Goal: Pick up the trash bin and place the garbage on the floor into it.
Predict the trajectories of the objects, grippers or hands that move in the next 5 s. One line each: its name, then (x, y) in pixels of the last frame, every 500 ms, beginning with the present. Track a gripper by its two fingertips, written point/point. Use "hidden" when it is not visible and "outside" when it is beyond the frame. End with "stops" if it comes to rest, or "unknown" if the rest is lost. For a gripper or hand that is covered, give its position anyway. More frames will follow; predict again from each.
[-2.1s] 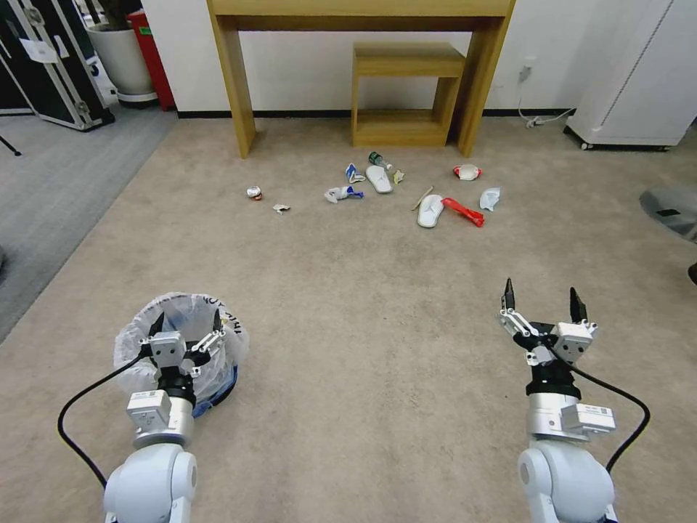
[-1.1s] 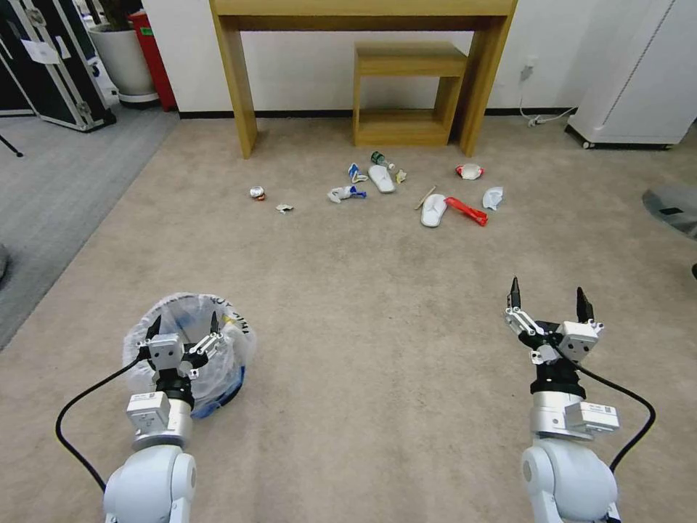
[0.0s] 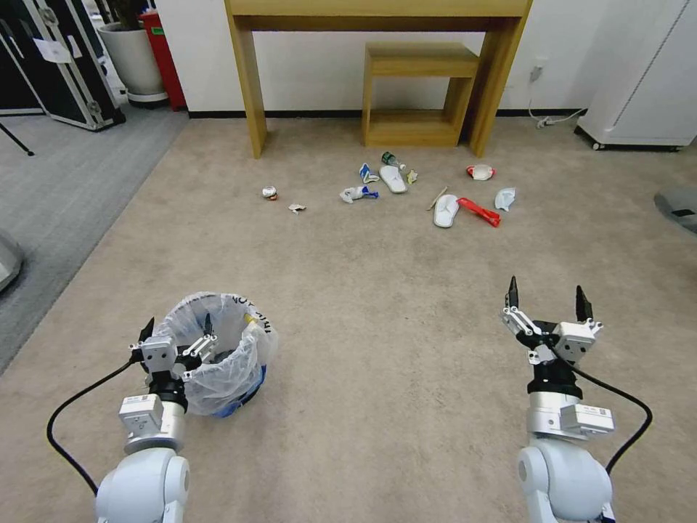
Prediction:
trash bin with plastic liner: (215, 354) (223, 355) (230, 356) (228, 381) (223, 399) (223, 399) (223, 399) (223, 399) (224, 399) (227, 401) (229, 394)
crumpled white paper scrap: (296, 208) (302, 208) (304, 208) (304, 217) stops
crushed orange soda can: (269, 193) (273, 193) (277, 194) (275, 201) stops
robot's left gripper: (153, 323)/(209, 317) (154, 324)/(210, 318) (153, 324)/(209, 318) (155, 325)/(210, 318) (161, 336)/(213, 329) (150, 359)/(199, 350) (149, 391)/(196, 380) (148, 395)/(194, 386) (163, 392)/(190, 387) (178, 392)/(183, 391) (177, 376)/(178, 376)
robot's right gripper: (580, 289)/(516, 280) (576, 290)/(513, 281) (572, 289)/(509, 281) (569, 289)/(507, 281) (566, 291)/(504, 283) (569, 293)/(507, 284) (571, 295)/(509, 285) (564, 296)/(504, 286) stops

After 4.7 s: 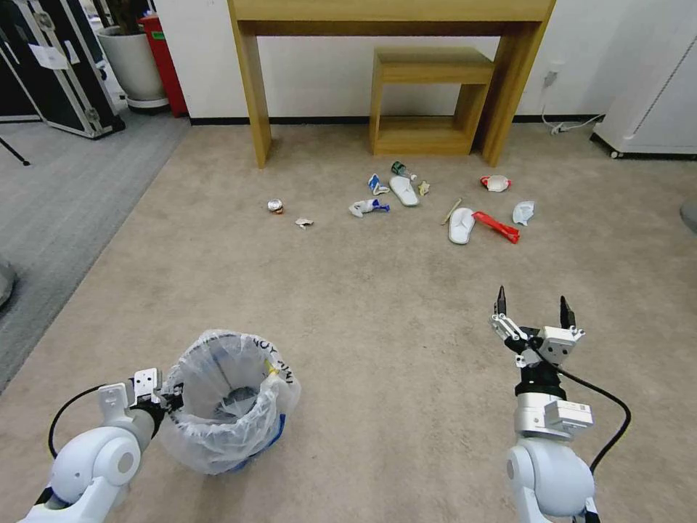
trash bin with plastic liner: (229, 402) (229, 388) (230, 378) stops
crumpled white paper scrap: (304, 222) (303, 222) (303, 222) (303, 223) (302, 227) (301, 237) (299, 251) (297, 267) (294, 283) (292, 295) (290, 307)
crushed orange soda can: (276, 206) (273, 206) (273, 206) (273, 206) (273, 211) (271, 220) (267, 231) (263, 246) (259, 261) (257, 272) (254, 283)
robot's left gripper: (180, 389)/(182, 388) (177, 367)/(178, 367) (176, 361)/(177, 361) stops

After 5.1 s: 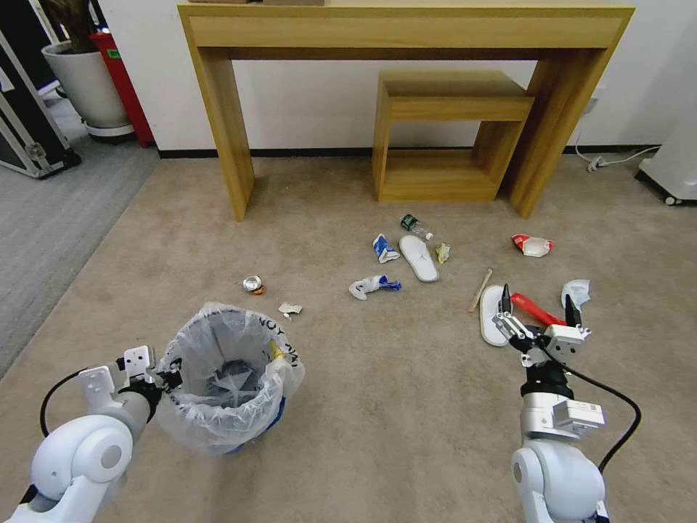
crumpled white paper scrap: (290, 309) (304, 310) (313, 311) (328, 311) (348, 311) (348, 318) (348, 345) (348, 370) (349, 381) stops
crushed orange soda can: (254, 285) (267, 285) (276, 285) (290, 285) (310, 286) (309, 293) (307, 317) (304, 339) (304, 349) stops
robot's right gripper: (568, 297)/(508, 287) (568, 298)/(508, 288) (569, 297)/(508, 288) (571, 298)/(509, 289) (570, 297)/(508, 288) (568, 297)/(506, 289) (567, 297)/(505, 289) (566, 298)/(504, 290) (564, 297)/(502, 290) (543, 305)/(489, 296) (461, 356)/(425, 338)

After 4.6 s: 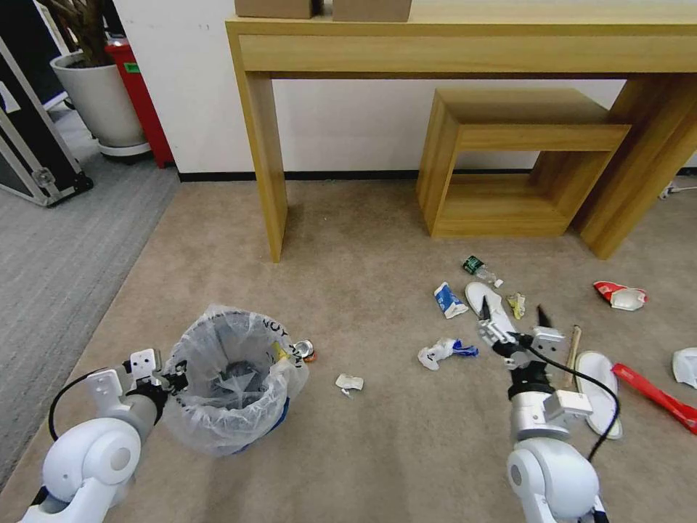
crumpled white paper scrap: (350, 384) (350, 384) (350, 384) (350, 384) (350, 384) (350, 384) (347, 384) (347, 383) (348, 382) (351, 385) (354, 344)
robot's right gripper: (527, 314)/(478, 303) (443, 365)/(410, 344) (394, 387)/(364, 366) (380, 397)/(349, 378) (374, 396)/(343, 379) (365, 394)/(337, 380) (357, 390)/(334, 378) (354, 389)/(340, 382) (352, 394)/(347, 392) (350, 393)/(350, 393) (357, 336)/(357, 336)

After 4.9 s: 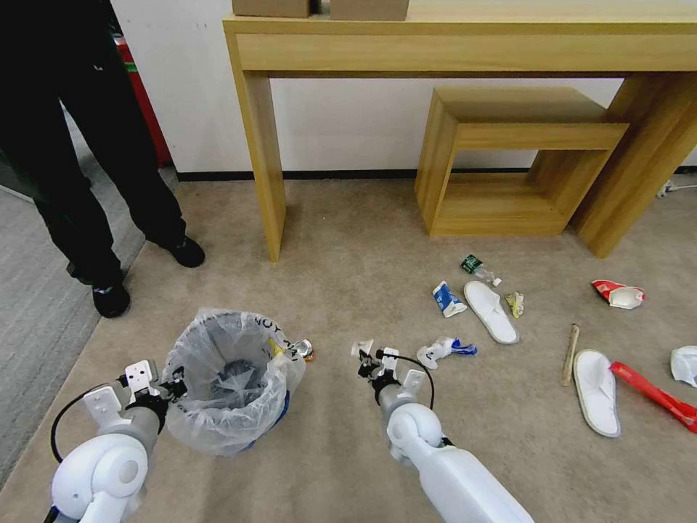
trash bin with plastic liner: (234, 382) (237, 382) (239, 381) (238, 378) (237, 378) (235, 381) (233, 384) (234, 389) (233, 393) (230, 394) (226, 396)
crumpled white paper scrap: (362, 349) (325, 323) (284, 316) (240, 330) (224, 343) (235, 362) (247, 381) (251, 389) (250, 392) (246, 392) (242, 395)
crushed orange soda can: (303, 351) (303, 351) (303, 351) (303, 351) (303, 351) (303, 351) (303, 351) (303, 351) (307, 351) (323, 352) (325, 352)
robot's left gripper: (182, 370)/(182, 370) (184, 371)/(185, 371) (189, 368)/(189, 368) (190, 367)/(191, 366) (189, 365)/(190, 365) (188, 367)/(188, 366) (180, 372)/(180, 371) (182, 374)/(183, 374) (180, 379)/(180, 378) (175, 380)/(175, 380) (170, 382)/(170, 382)
robot's right gripper: (360, 344)/(360, 344) (318, 310)/(318, 310) (280, 319)/(280, 319) (226, 339)/(226, 340) (228, 339)/(215, 347) (245, 308)/(209, 326) (387, 236)/(349, 237) (486, 249)/(445, 246) (485, 273)/(443, 271) (477, 273)/(435, 273) (476, 281)/(434, 282)

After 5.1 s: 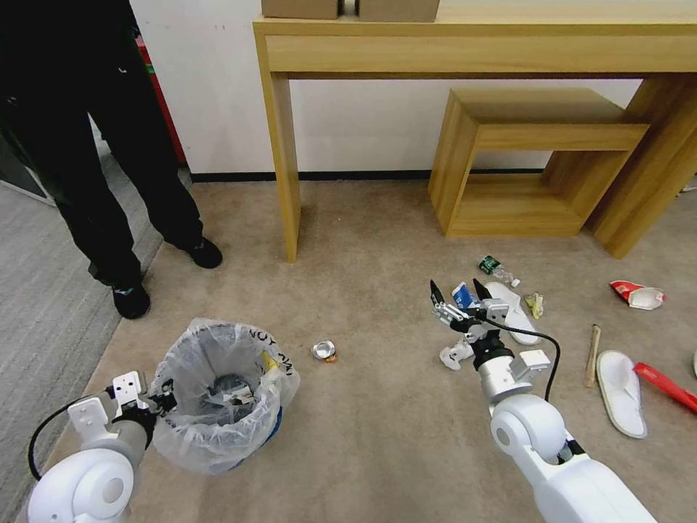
crushed orange soda can: (325, 352) (325, 357) (325, 364) (324, 373) (323, 382) (322, 391) (322, 391) (322, 391) (322, 391) (319, 391) (314, 389)
robot's right gripper: (476, 281)/(433, 282) (470, 282)/(427, 284) (467, 281)/(425, 283) (466, 283)/(424, 284) (463, 284)/(421, 285) (420, 319)/(385, 314) (376, 379)/(341, 377) (347, 385)/(312, 387) (344, 388)/(310, 393) (334, 391)/(308, 396) (325, 392)/(312, 395)

